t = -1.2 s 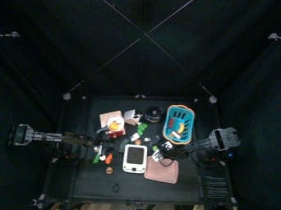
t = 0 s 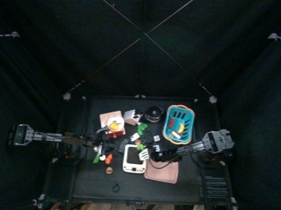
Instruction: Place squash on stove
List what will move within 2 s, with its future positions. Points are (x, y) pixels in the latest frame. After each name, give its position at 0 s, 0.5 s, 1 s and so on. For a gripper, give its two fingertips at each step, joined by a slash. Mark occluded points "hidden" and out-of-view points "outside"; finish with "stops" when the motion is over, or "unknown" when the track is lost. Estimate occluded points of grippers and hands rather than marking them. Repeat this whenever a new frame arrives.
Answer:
green squash: (140, 148) (137, 151) (136, 152) stops
white slotted spatula: (148, 153) (144, 156) (143, 157) (142, 157) (141, 159)
right gripper: (144, 151)/(147, 147) (140, 154)/(143, 149) (140, 155)/(142, 150) stops

